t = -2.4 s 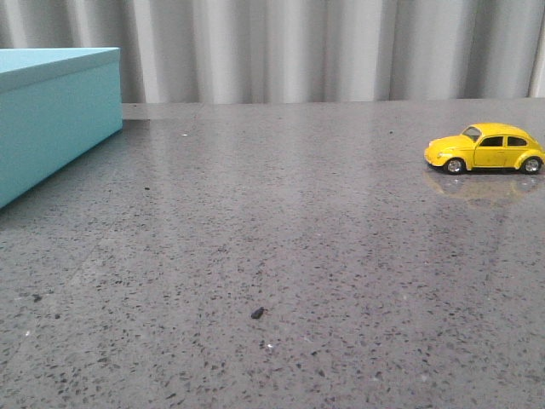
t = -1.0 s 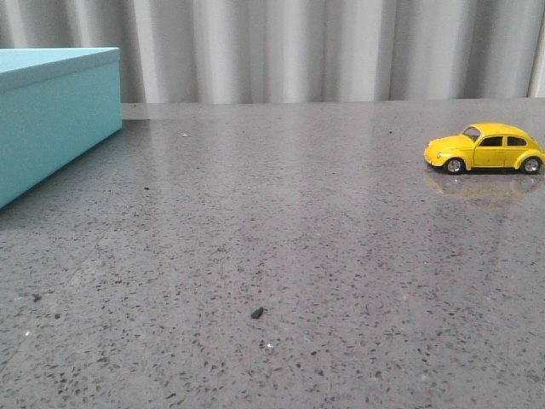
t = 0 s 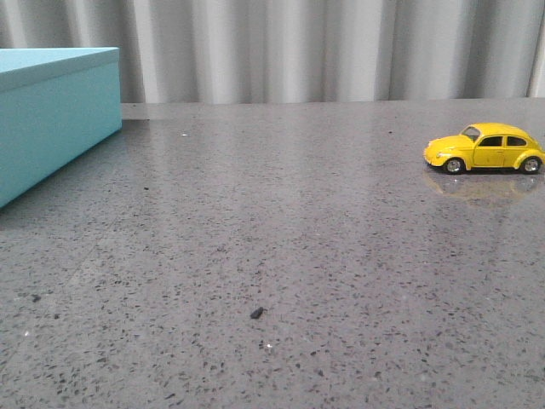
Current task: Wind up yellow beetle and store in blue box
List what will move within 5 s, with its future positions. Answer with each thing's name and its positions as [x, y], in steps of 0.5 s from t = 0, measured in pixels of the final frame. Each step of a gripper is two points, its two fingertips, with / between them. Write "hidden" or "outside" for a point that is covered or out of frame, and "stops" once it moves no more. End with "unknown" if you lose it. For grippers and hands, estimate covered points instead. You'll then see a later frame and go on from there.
robot's right gripper: outside outside outside outside outside outside outside outside [493, 63]/[493, 63] [460, 102]/[460, 102] [456, 121]/[456, 121]

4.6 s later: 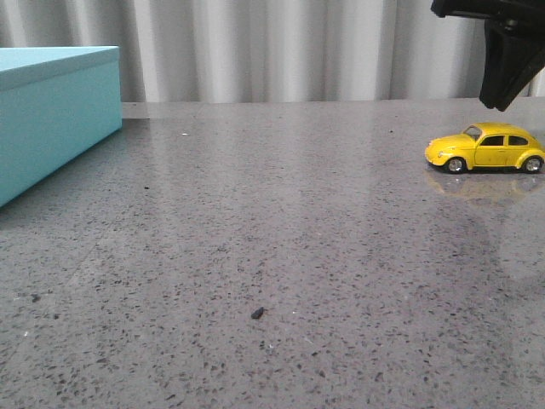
yellow toy beetle car: [485, 148] [482, 149] [502, 149] [522, 149] [542, 148] [543, 150] [510, 148] [275, 151] [149, 153] [131, 153] [131, 153]
robot's right gripper: [458, 107]/[458, 107] [456, 123]/[456, 123] [471, 124]/[471, 124] [493, 127]/[493, 127] [520, 133]/[520, 133] outside [543, 60]/[543, 60] [526, 26]/[526, 26] [520, 1]/[520, 1] outside outside

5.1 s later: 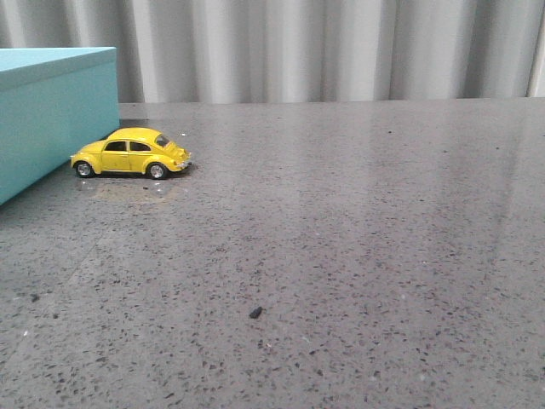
robot's left gripper: outside outside outside outside outside outside [104, 45]/[105, 59] [131, 36]/[136, 61] [160, 101]/[155, 135] [151, 120]/[142, 155] [156, 136]/[147, 171]

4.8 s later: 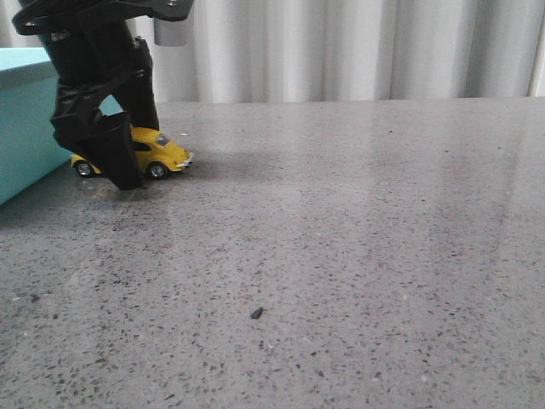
yellow toy beetle car: [131, 153] [132, 149] [133, 145] [134, 142] hidden hidden hidden hidden hidden hidden hidden
robot's left gripper: [154, 138]/[145, 173] [155, 139]/[148, 169] [153, 144]/[149, 162] [165, 106]/[161, 120] outside outside outside outside outside outside outside

